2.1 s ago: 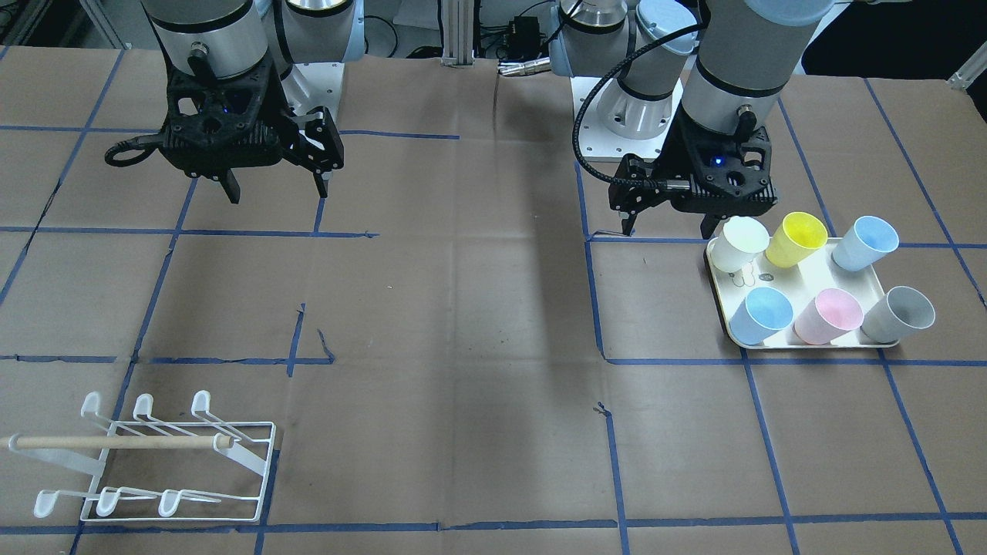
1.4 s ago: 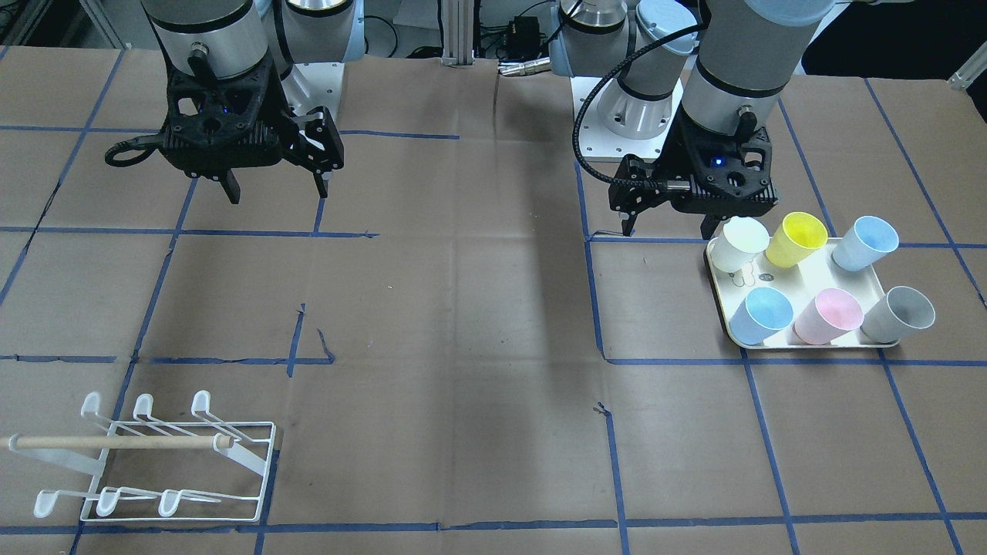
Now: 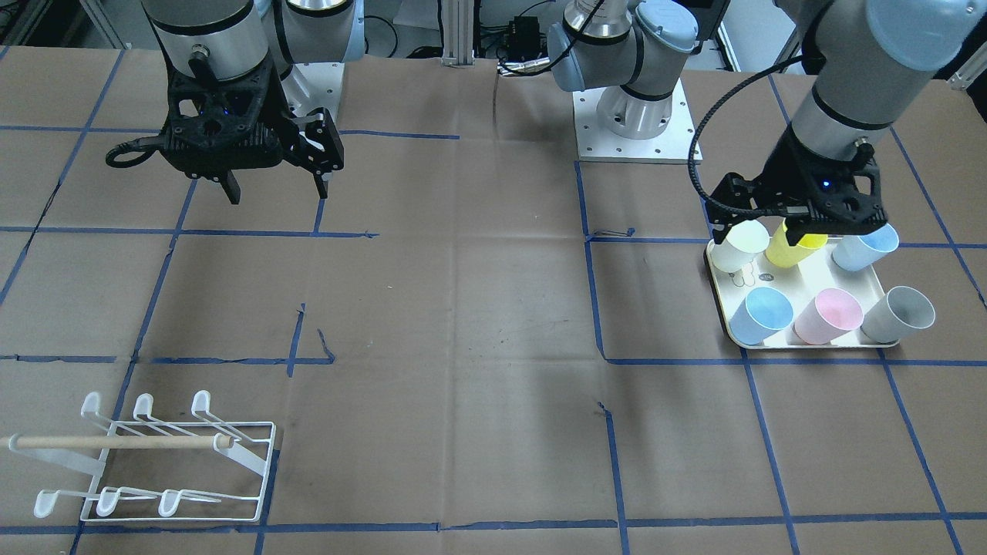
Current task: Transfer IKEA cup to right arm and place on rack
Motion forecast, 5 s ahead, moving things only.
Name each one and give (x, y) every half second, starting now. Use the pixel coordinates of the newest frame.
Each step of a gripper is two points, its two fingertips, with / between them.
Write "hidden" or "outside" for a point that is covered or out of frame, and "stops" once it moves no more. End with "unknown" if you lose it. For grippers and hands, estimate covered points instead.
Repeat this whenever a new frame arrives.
light blue cup: (760, 315) (760, 315) (760, 315) (760, 315) (760, 315) (760, 315) (762, 315) (767, 316) (779, 318) (796, 322) (814, 327)
robot's left gripper: (782, 240)/(715, 239) (825, 255)/(762, 254) (806, 296)/(748, 296) (782, 314)/(730, 315) (767, 316)/(716, 318) (770, 312)/(720, 315) (766, 313)/(729, 315) (751, 312)/(748, 313) (781, 292)/(779, 292) (833, 275)/(832, 275) (805, 305)/(804, 305)

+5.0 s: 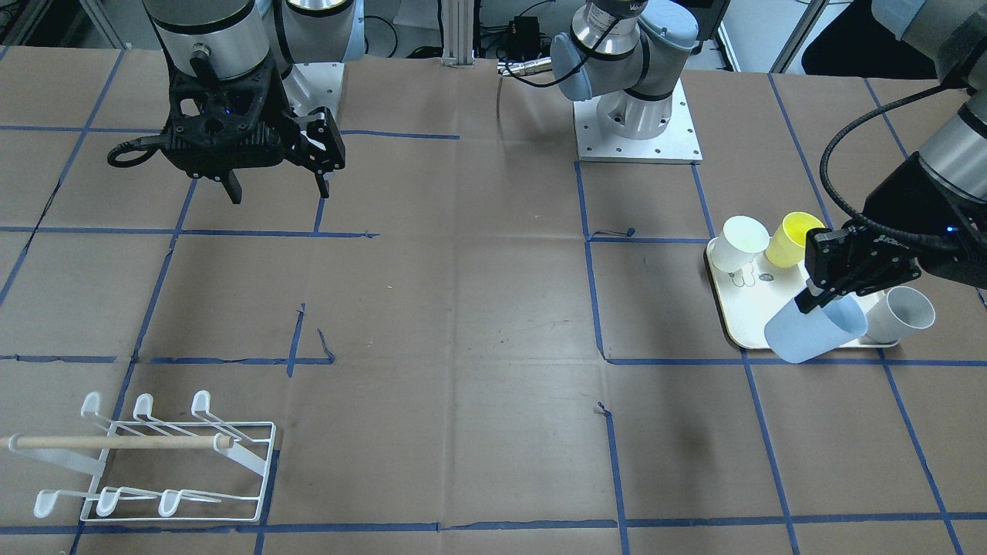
light blue cup: (814, 327) (746, 349) (678, 371) (588, 365) (547, 346) (518, 326) (502, 316) stops
robot's left gripper: (804, 306)/(802, 306) (762, 343)/(760, 343) (662, 341)/(660, 340) (580, 320)/(579, 318) (545, 306)/(544, 304) (516, 286)/(515, 284) (497, 277)/(495, 275) stops
robot's right gripper: (323, 194)/(243, 200) (355, 213)/(276, 225) (421, 267)/(356, 272) (457, 278)/(422, 282) (448, 245)/(443, 258) (445, 259)/(444, 275) (449, 295)/(447, 302) (448, 311)/(454, 310) (468, 322)/(470, 319) (501, 324)/(497, 321) (505, 323)/(501, 321)

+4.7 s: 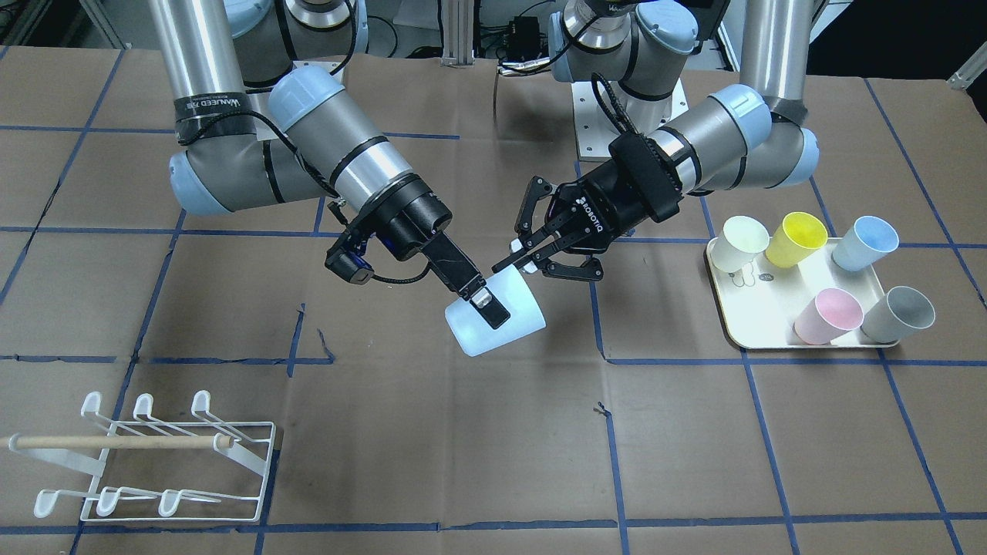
light blue cup: (497, 313) (497, 313) (497, 313) (497, 313) (497, 313) (497, 313) (466, 329) (391, 366) (287, 417) (216, 457) (159, 491)
robot's left gripper: (496, 276)/(495, 275) (496, 276)/(495, 275) (497, 277)/(496, 275) (498, 278)/(497, 275) (511, 293)/(491, 263) (580, 315)/(527, 250) (647, 316)/(589, 254) (697, 367)/(633, 323) (702, 381)/(629, 369) (713, 272)/(640, 273) (711, 219)/(640, 221)
robot's right gripper: (503, 324)/(499, 321) (505, 325)/(501, 323) (506, 333)/(503, 330) (506, 332)/(502, 330) (506, 332)/(503, 330) (506, 332)/(503, 330) (490, 343)/(489, 340) (412, 383)/(414, 384) (318, 425)/(287, 442) (245, 494)/(181, 511) (168, 548)/outside

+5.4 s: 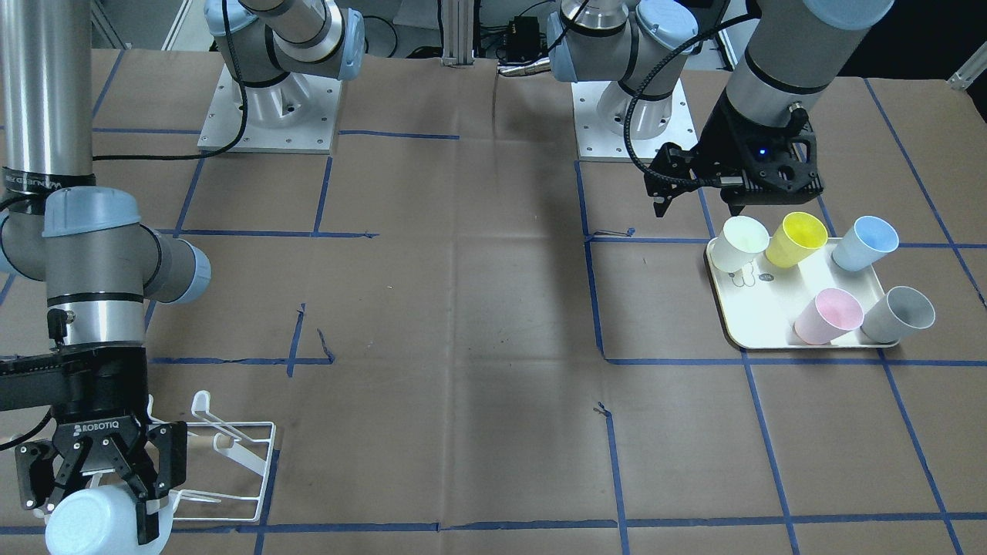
light blue cup: (108, 521) (129, 511) (151, 505) (174, 509) (183, 509) stops
white cup: (739, 244) (739, 244) (739, 244) (739, 244) (739, 244) (739, 244) (739, 244) (757, 236) (776, 228) (794, 226) (806, 279)
robot's left gripper: (729, 212)/(661, 213) (782, 194)/(723, 197) (789, 188)/(734, 188) (774, 203)/(722, 204) (756, 226)/(706, 225) (751, 234)/(702, 232) (748, 235)/(700, 234) (734, 237)/(709, 236) (742, 233)/(741, 233) (791, 195)/(790, 195) (826, 212)/(825, 212)
robot's right gripper: (140, 548)/outside (159, 533)/(93, 542) (179, 519)/(118, 528) (189, 511)/(113, 521) (182, 511)/(97, 524) (215, 489)/(118, 521) (365, 417)/(283, 465) (432, 371)/(387, 413) (465, 351)/(430, 388) (465, 347)/(436, 383) (461, 348)/(436, 382)

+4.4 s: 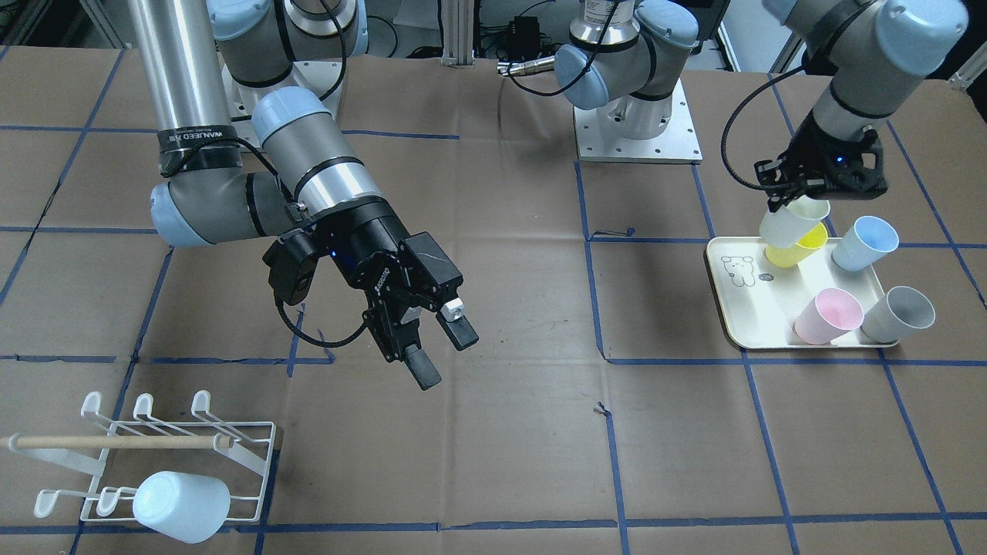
white cup: (793, 220) (805, 273) (817, 326) (822, 372) (774, 371) (717, 367) (660, 364) (601, 352) (561, 335) (583, 339) (605, 342)
robot's left gripper: (785, 200)/(783, 200) (826, 204)/(824, 204) (821, 295)/(820, 294) (806, 334)/(804, 332) (723, 333)/(721, 332) (663, 341)/(662, 339) (625, 325)/(624, 323) (571, 308)/(570, 306) (551, 297)/(550, 295) (561, 292)/(560, 291) (599, 307)/(598, 305)
robot's right gripper: (465, 348)/(435, 384) (462, 348)/(436, 382) (459, 351)/(434, 384) (447, 348)/(426, 380) (420, 338)/(406, 365) (417, 332)/(419, 347) (425, 337)/(428, 348) (468, 343)/(464, 352) (501, 344)/(492, 353) (507, 345)/(497, 355) (500, 342)/(491, 353)

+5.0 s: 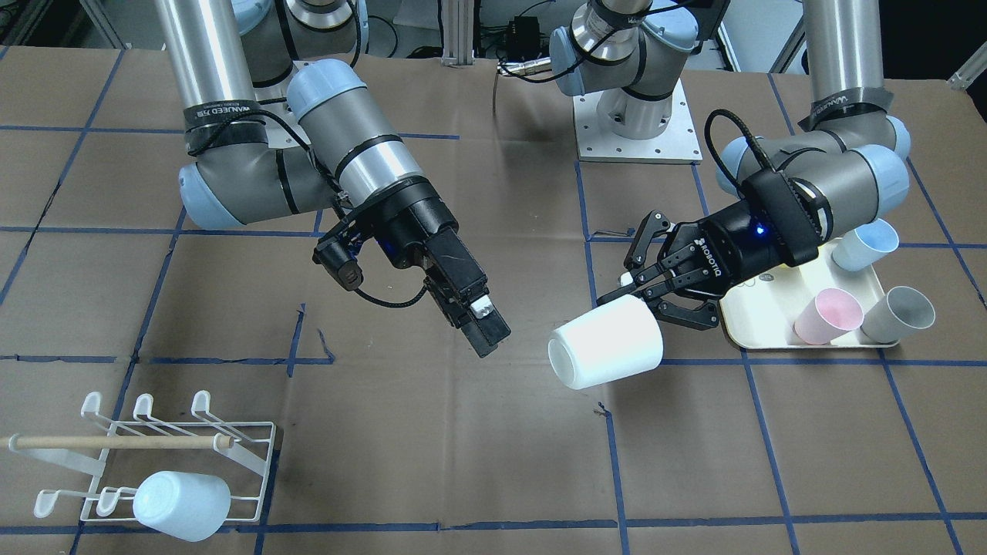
white cup: (606, 342) (569, 340) (545, 340) (552, 341) stops
robot's left gripper: (599, 307)/(598, 305) (551, 307)/(550, 306) (548, 308)/(547, 306) (561, 311)/(560, 310) (558, 310)/(557, 308) (556, 310)/(555, 308) (556, 309)/(556, 308) (556, 309)/(555, 307) (555, 309)/(554, 307) (556, 309)/(555, 307) (564, 321)/(551, 296)
robot's right gripper: (500, 341)/(491, 353) (504, 333)/(495, 346) (501, 336)/(492, 348) (495, 341)/(488, 351) (498, 345)/(490, 354) (503, 350)/(494, 357) (526, 344)/(513, 350) (545, 351)/(529, 357) (550, 356)/(534, 360) (553, 362)/(541, 365) (554, 361)/(541, 364)

